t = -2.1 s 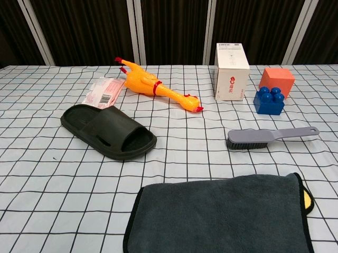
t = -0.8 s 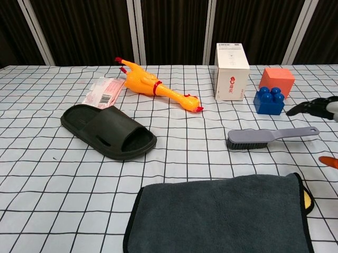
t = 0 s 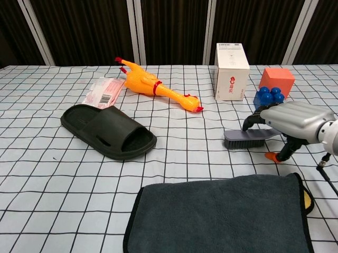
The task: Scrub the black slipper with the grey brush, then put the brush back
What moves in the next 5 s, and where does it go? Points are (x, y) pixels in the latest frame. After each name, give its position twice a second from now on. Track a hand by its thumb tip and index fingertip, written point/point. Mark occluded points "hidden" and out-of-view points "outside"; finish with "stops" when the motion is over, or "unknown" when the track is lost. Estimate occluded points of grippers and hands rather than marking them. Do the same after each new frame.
grey brush: (266, 136) (264, 134) (268, 138) (268, 138) (267, 137) (267, 138) (260, 134) (244, 123) (229, 118) (187, 121) (162, 114)
left robot hand: outside outside outside outside outside outside outside outside (17, 128)/(45, 98) (34, 136)/(62, 109) (43, 143)/(73, 118)
right robot hand: (266, 155)/(244, 130) (257, 152)/(237, 129) (257, 147)/(236, 123) (256, 151)/(238, 131) (256, 151)/(244, 136) (253, 152)/(243, 136) (244, 147)/(234, 131) (228, 136)/(218, 120) (213, 131)/(203, 114) (173, 133)/(163, 115) (151, 125)/(142, 108)

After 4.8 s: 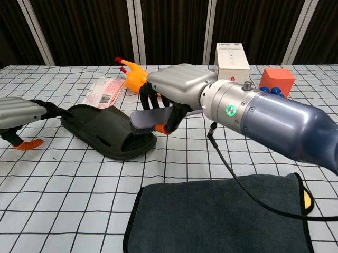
grey brush: (167, 116) (154, 111) (138, 117) (149, 121) (159, 121) (145, 127) (142, 129) (164, 123) (181, 110) (215, 107) (268, 128)
left robot hand: (43, 141)/(72, 116) (44, 145)/(75, 121) (47, 146)/(77, 123) (44, 145)/(76, 122) (43, 146)/(75, 122) (47, 147)/(79, 123) (49, 147)/(80, 124) (47, 148)/(78, 124) (44, 144)/(77, 119) (26, 129)/(58, 93) (1, 114)/(32, 66)
right robot hand: (155, 128)/(146, 110) (144, 122)/(137, 104) (128, 129)/(121, 111) (136, 133)/(130, 115) (146, 134)/(138, 115) (132, 139)/(124, 120) (130, 142)/(121, 123) (151, 135)/(143, 116) (167, 121)/(159, 102) (204, 119)/(193, 100) (261, 141)/(247, 124)

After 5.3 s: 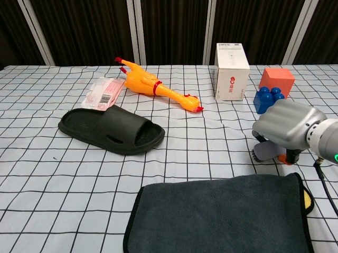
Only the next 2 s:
grey brush: (283, 143) (277, 141) (273, 140) stops
right robot hand: (279, 157)/(263, 141) (273, 154)/(241, 132) (265, 148)/(236, 132) (275, 149)/(242, 132) (300, 142)/(263, 120)

